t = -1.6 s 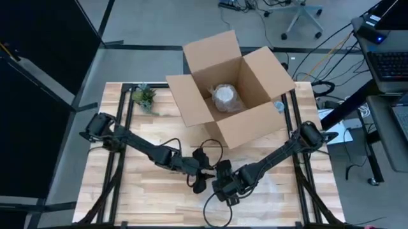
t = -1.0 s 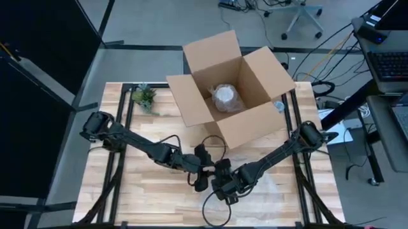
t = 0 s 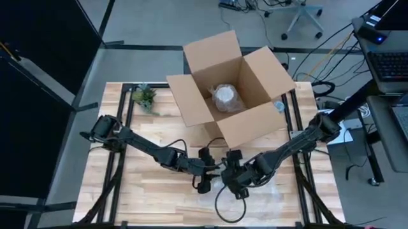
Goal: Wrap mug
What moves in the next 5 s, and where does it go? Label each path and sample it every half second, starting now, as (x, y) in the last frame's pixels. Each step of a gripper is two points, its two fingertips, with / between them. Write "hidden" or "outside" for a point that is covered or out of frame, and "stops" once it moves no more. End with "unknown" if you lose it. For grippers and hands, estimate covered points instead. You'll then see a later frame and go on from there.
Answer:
bubble wrap sheet: (241, 190) (241, 190) (241, 190) (241, 190) (242, 190) (243, 189) (241, 185) (241, 185) (238, 185) (231, 183) (224, 181)
right gripper: (224, 177)/(223, 169) (222, 176)/(221, 169) (221, 175)/(221, 169) (225, 177)/(224, 172) (222, 179)/(221, 174) (226, 177)/(225, 174) (257, 186)/(257, 183) (262, 188)/(262, 184) (260, 188)/(260, 184) (241, 180)/(241, 177) (226, 172)/(226, 170)

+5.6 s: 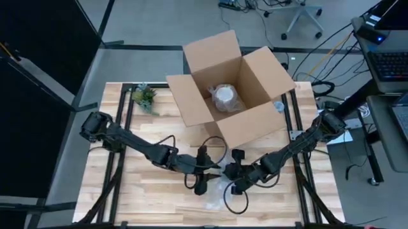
right gripper: (223, 173)/(223, 170) (224, 174)/(224, 170) (238, 189)/(237, 182) (252, 204)/(250, 193) (232, 190)/(230, 179) (224, 186)/(222, 177) (225, 186)/(224, 177) (230, 185)/(229, 177) (242, 178)/(241, 171) (246, 172)/(246, 163) (240, 175)/(241, 165)

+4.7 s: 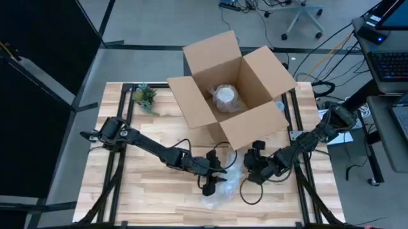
patterned mug: (225, 174) (225, 175) (228, 188) (230, 187) (226, 185) (224, 185) (223, 186) (222, 188) (221, 191) stops
bubble wrap sheet: (224, 180) (223, 179) (225, 186) (226, 187) (222, 191) (219, 192) (219, 194) (218, 196) (216, 198) (218, 200) (218, 196)
left gripper: (228, 180)/(227, 172) (228, 180)/(226, 172) (220, 181)/(218, 175) (222, 180)/(221, 174) (227, 182)/(225, 174) (226, 184)/(224, 176) (226, 185)/(225, 176) (225, 186)/(224, 177) (221, 186)/(221, 177) (217, 180)/(217, 172) (217, 181)/(216, 175)
right gripper: (245, 170)/(245, 161) (237, 178)/(238, 168) (236, 185)/(234, 178) (240, 190)/(238, 183) (235, 185)/(235, 178) (232, 182)/(232, 174) (233, 187)/(233, 179) (233, 191)/(233, 182) (230, 194)/(228, 185) (236, 198)/(231, 189) (232, 196)/(227, 187)

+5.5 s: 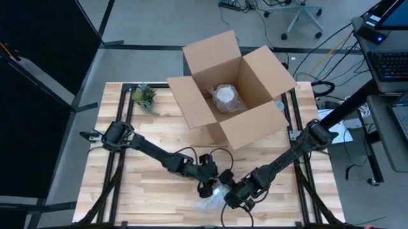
patterned mug: (221, 190) (233, 181) hidden hidden hidden hidden hidden hidden hidden (235, 181) (234, 181)
bubble wrap sheet: (217, 193) (230, 181) (233, 179) (233, 179) stops
left gripper: (217, 182)/(216, 177) (214, 177)/(213, 173) (226, 180)/(225, 172) (230, 182)/(229, 173) stops
right gripper: (228, 194)/(223, 186) (234, 185)/(230, 178) (228, 183)/(225, 176) (227, 183)/(224, 176) (228, 183)/(225, 176) (230, 184)/(228, 177) (228, 184)/(227, 177) (231, 185)/(230, 178) (238, 186)/(237, 179) (244, 188)/(244, 180) (239, 188)/(238, 180)

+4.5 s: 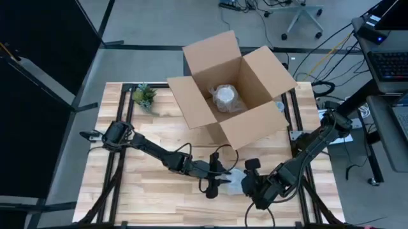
left gripper: (231, 181)/(231, 173) (231, 181)/(231, 172) (232, 180)/(231, 172) (232, 180)/(231, 172) (231, 180)/(231, 172) (231, 180)/(231, 172) (229, 181)/(229, 171) (218, 179)/(218, 170) (225, 175)/(224, 168) (228, 178)/(228, 170) (229, 179)/(228, 172)
right gripper: (244, 188)/(244, 180) (239, 188)/(238, 180) (236, 187)/(234, 180) (241, 183)/(239, 178) (232, 181)/(231, 176) (228, 176)/(227, 171) (225, 179)/(224, 174) stops

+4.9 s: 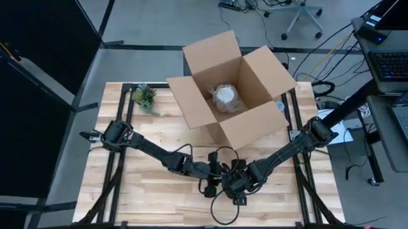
left gripper: (229, 179)/(228, 172) (228, 179)/(228, 172) (228, 180)/(228, 172) (228, 180)/(228, 172) (228, 180)/(228, 172) (230, 185)/(231, 177) (231, 184)/(233, 177) (226, 177)/(228, 171) (224, 174)/(225, 167) (226, 175)/(228, 169) (235, 182)/(238, 176)
right gripper: (226, 179)/(226, 174) (227, 181)/(226, 174) (228, 179)/(227, 172) (228, 177)/(228, 170) (235, 174)/(235, 167) (251, 186)/(251, 179) (246, 193)/(246, 184) (242, 190)/(243, 180) (240, 189)/(241, 179) (239, 189)/(240, 179) (235, 187)/(236, 178)

